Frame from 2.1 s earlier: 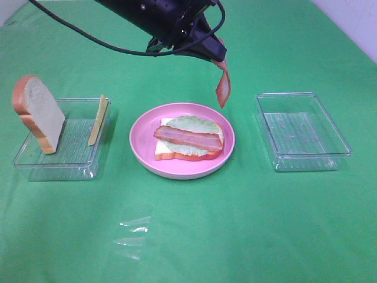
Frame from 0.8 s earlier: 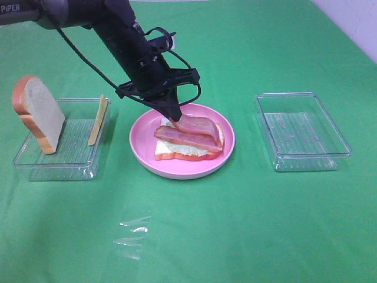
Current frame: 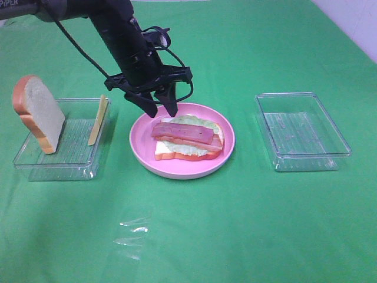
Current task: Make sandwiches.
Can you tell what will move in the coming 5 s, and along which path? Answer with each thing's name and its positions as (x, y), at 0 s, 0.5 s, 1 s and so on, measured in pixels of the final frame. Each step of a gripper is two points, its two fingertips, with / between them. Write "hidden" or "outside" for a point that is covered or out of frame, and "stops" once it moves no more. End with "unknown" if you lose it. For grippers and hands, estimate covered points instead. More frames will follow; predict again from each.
yellow cheese slice: (98, 120) (98, 120) (98, 120) (98, 120) (98, 120) (98, 120) (98, 120) (98, 113) (100, 91) (142, 71) (196, 88)
black robot gripper: (153, 117)/(174, 116) (137, 94)/(183, 96) (90, 73)/(144, 81) (67, 93)/(121, 98) (80, 116)/(124, 120) (92, 119)/(116, 121) (96, 119)/(111, 121) (99, 112)/(104, 113) (96, 89)/(100, 90) (137, 69)/(141, 68) (190, 87)/(195, 83)

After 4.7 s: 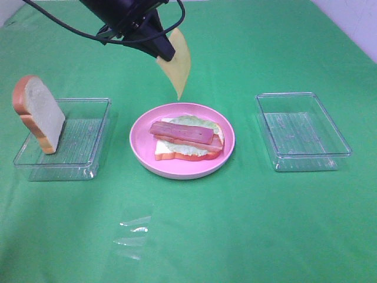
yellow cheese slice: (175, 63) (214, 110) (211, 124) (204, 133) (192, 130) (192, 131) stops
black robot gripper: (168, 61)/(173, 57) (210, 110)/(215, 106) (201, 122)/(206, 119) (188, 129)/(192, 127) (168, 122)/(175, 121) (113, 77)/(142, 79) (59, 31)/(108, 38) (17, 22)/(58, 29) (0, 53)/(34, 57) (8, 101)/(60, 99) (16, 114)/(59, 114)

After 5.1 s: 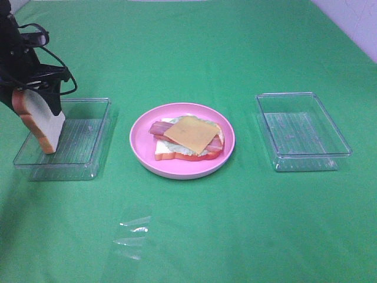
white bread slice: (39, 114) (39, 114) (42, 112) (45, 92) (127, 79) (184, 85) (199, 106) (196, 116) (191, 123) (190, 125) (189, 127)
black robot gripper: (19, 114)/(57, 116) (24, 114)/(51, 116) (27, 110)/(46, 113) (30, 90)/(49, 93) (111, 81)/(130, 80) (168, 90)/(186, 85) (182, 112)/(205, 104) (172, 123)/(209, 111) (158, 129)/(200, 116) (102, 73)/(148, 74) (31, 39)/(81, 44)

